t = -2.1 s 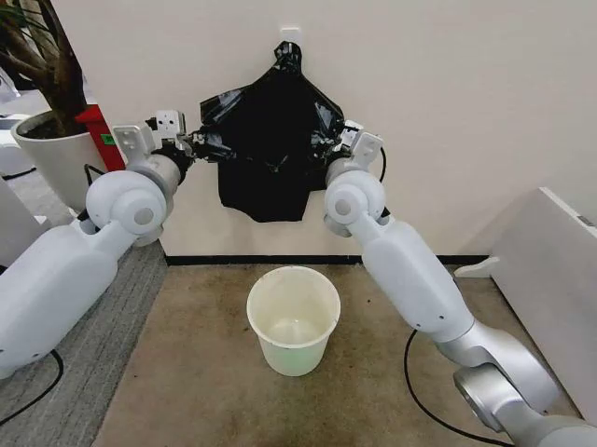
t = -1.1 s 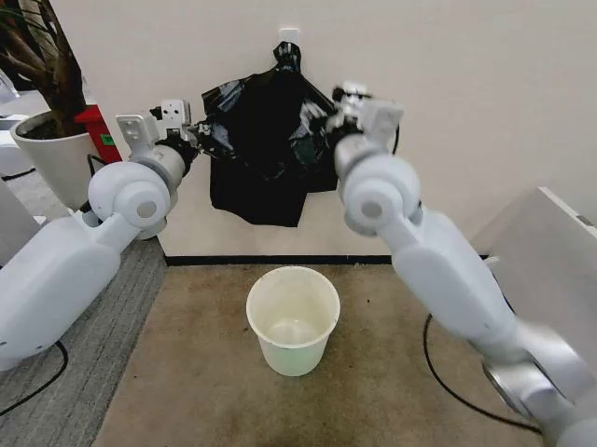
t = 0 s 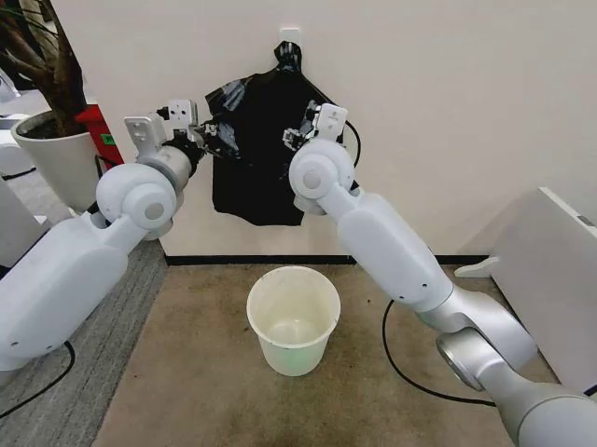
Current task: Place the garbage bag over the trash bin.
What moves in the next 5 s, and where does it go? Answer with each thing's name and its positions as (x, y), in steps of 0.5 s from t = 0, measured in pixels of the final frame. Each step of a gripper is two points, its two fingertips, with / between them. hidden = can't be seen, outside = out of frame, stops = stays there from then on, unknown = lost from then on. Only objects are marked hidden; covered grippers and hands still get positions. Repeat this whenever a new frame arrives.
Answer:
black plastic garbage bag: (268, 145) (268, 145) (272, 149) (276, 167) (291, 160) (310, 144) (308, 185) (298, 202) (296, 230) (295, 260) (285, 268)
robot's left gripper: (216, 120)/(216, 120) (212, 120)/(212, 120) (209, 128)/(210, 128) (218, 176)/(218, 176) (213, 132)/(213, 132) (253, 151)/(253, 151) (247, 190)/(247, 190) (217, 189)/(217, 190) (211, 214)/(212, 214) (220, 243)/(220, 243) (208, 236)/(208, 236)
robot's right gripper: (329, 141)/(298, 131) (325, 136)/(314, 132) (323, 134)/(323, 134) (333, 176)/(333, 176) (352, 118)/(352, 118) (377, 120)/(377, 120) (362, 137)/(362, 137) (351, 136)/(351, 136) (324, 173)/(323, 173) (310, 220)/(310, 220) (287, 207)/(287, 206)

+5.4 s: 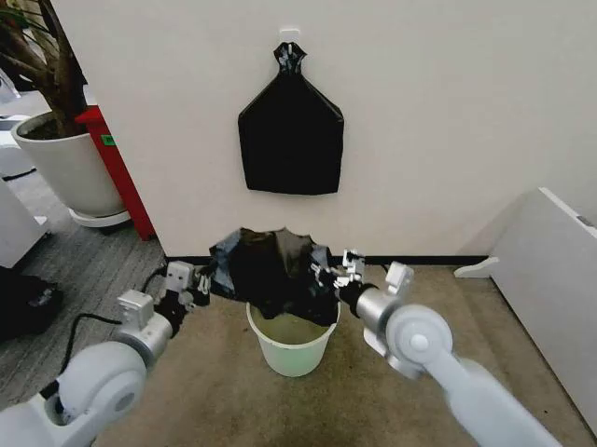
black plastic garbage bag: (277, 274) (279, 283) (283, 295) (289, 309) (293, 318) (297, 324) stops
robot's left gripper: (216, 267)/(216, 267) (223, 264)/(224, 264) (237, 294)/(237, 294) (227, 310)/(227, 310) (223, 329)/(223, 329) (236, 335)/(236, 335) (237, 331)/(237, 331) (236, 324)/(236, 324) (244, 328)/(244, 328) (248, 338)/(248, 338) (249, 346)/(249, 346)
robot's right gripper: (310, 263)/(310, 263) (308, 256)/(308, 256) (327, 285)/(327, 285) (344, 313)/(344, 313) (351, 336)/(351, 336) (357, 336)/(357, 336) (355, 322)/(355, 322) (351, 312)/(351, 312) (344, 310)/(344, 310) (345, 316)/(345, 316) (348, 323)/(348, 323)

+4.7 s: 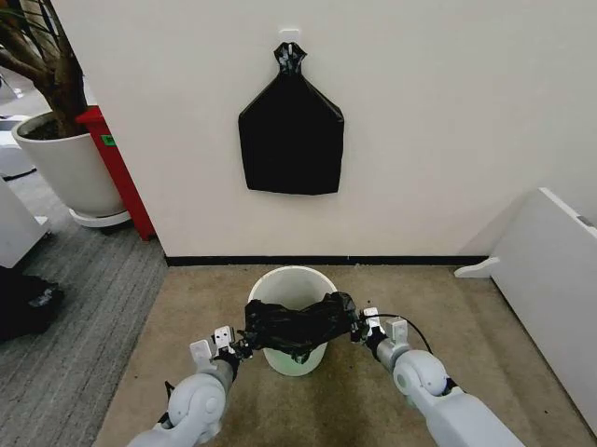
robot's left gripper: (247, 339)/(247, 339) (249, 348)/(249, 348) (237, 344)/(247, 343) (220, 338)/(247, 344) (216, 331)/(246, 342) (215, 328)/(245, 338) (213, 325)/(244, 334) (218, 326)/(249, 335) (224, 326)/(255, 336) (233, 326)/(264, 345) (239, 336)/(268, 358)
robot's right gripper: (346, 318)/(346, 318) (346, 324)/(346, 324) (354, 326)/(348, 328) (364, 326)/(342, 333) (374, 319)/(345, 328) (367, 306)/(335, 320) (312, 292)/(287, 321) (305, 294)/(280, 321) (294, 274)/(267, 296) stops

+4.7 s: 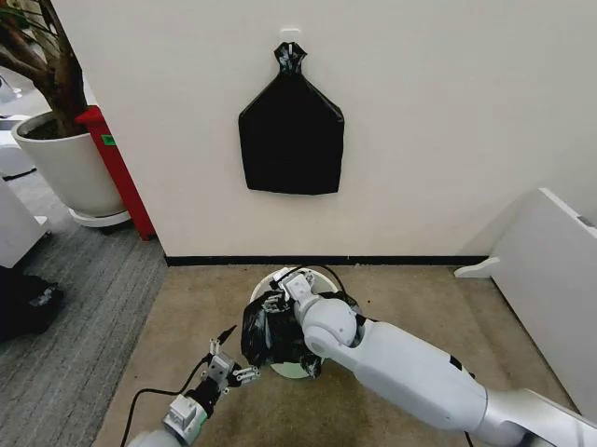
robot's left gripper: (235, 329)/(265, 349) (242, 350)/(271, 376) (226, 331)/(259, 350) (210, 323)/(244, 334) (196, 308)/(230, 313) (224, 329)/(258, 343) (206, 317)/(238, 326) (188, 308)/(219, 312) (203, 324)/(235, 336) (179, 311)/(216, 319) (123, 328)/(170, 321)
robot's right gripper: (293, 274)/(265, 293) (294, 272)/(266, 289) (293, 284)/(262, 300) (304, 285)/(271, 301) (328, 291)/(296, 305) (335, 297)/(302, 309) (336, 304)/(303, 317) (342, 308)/(309, 320) (343, 301)/(309, 312) (347, 263)/(313, 275) (319, 253)/(293, 260)

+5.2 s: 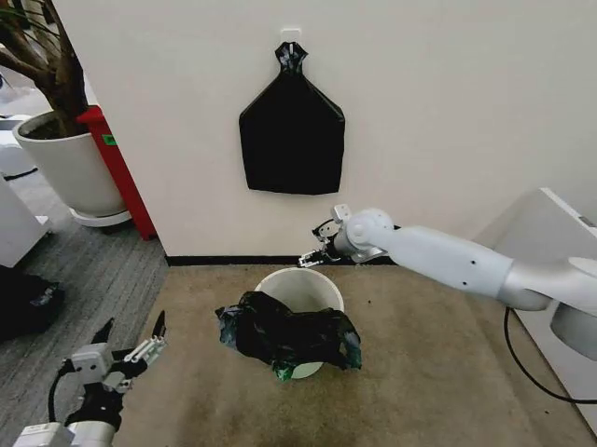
black plastic garbage bag: (287, 334) (287, 334) (285, 333) (274, 319) (277, 293) (281, 294) (277, 306) (274, 317) (279, 326) (285, 334) (284, 326)
pale green trash bin: (298, 322) (298, 322) (297, 321) (289, 312) (301, 296) (307, 299) (302, 311) (298, 322) (302, 327) stops
robot's left gripper: (109, 321)/(158, 314) (95, 317)/(146, 309) (98, 317)/(150, 310) (99, 316)/(150, 309) (116, 311)/(165, 304) (118, 306)/(167, 301) (120, 308)/(168, 302) (126, 309)/(174, 304) (129, 303)/(177, 298) (132, 299)/(179, 294) (131, 298)/(177, 293)
robot's right gripper: (324, 258)/(298, 265) (316, 273)/(290, 280) (315, 276)/(302, 280) (311, 278)/(311, 278) (335, 269)/(335, 269) (344, 277)/(344, 277) (341, 295)/(341, 295) (336, 313)/(336, 313) (338, 308)/(337, 308) (347, 310)/(331, 305) (346, 309)/(339, 306)

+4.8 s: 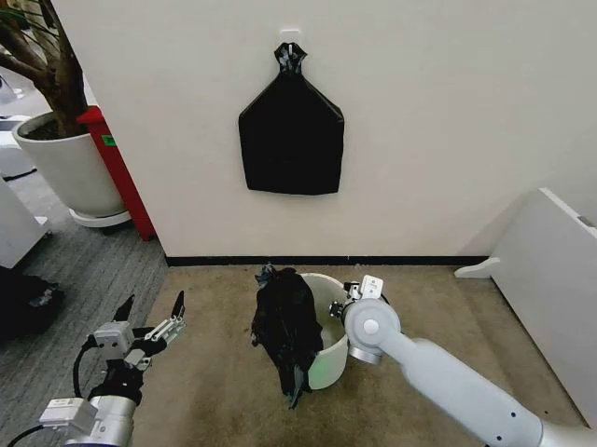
black plastic garbage bag: (285, 329) (281, 322) (276, 304) (273, 315) (277, 318) stops
pale green trash bin: (306, 330) (303, 326) (299, 317) (297, 323) (301, 325) stops
robot's left gripper: (131, 298)/(177, 294) (131, 298)/(177, 293) (137, 299)/(182, 295) (139, 300)/(183, 296) (140, 299)/(185, 295) (141, 298)/(185, 295) (144, 294)/(187, 291) (163, 290)/(201, 294) (184, 278)/(219, 283) (224, 284)/(255, 292) (231, 289)/(263, 294)
robot's right gripper: (348, 311)/(334, 306) (342, 310)/(341, 309) (336, 311)/(336, 311) (334, 315)/(334, 315) (339, 314)/(330, 310) (352, 309)/(326, 301) (369, 283)/(336, 280) (414, 257)/(378, 262) (423, 292)/(385, 295) (418, 291)/(381, 290) (418, 295)/(382, 293)

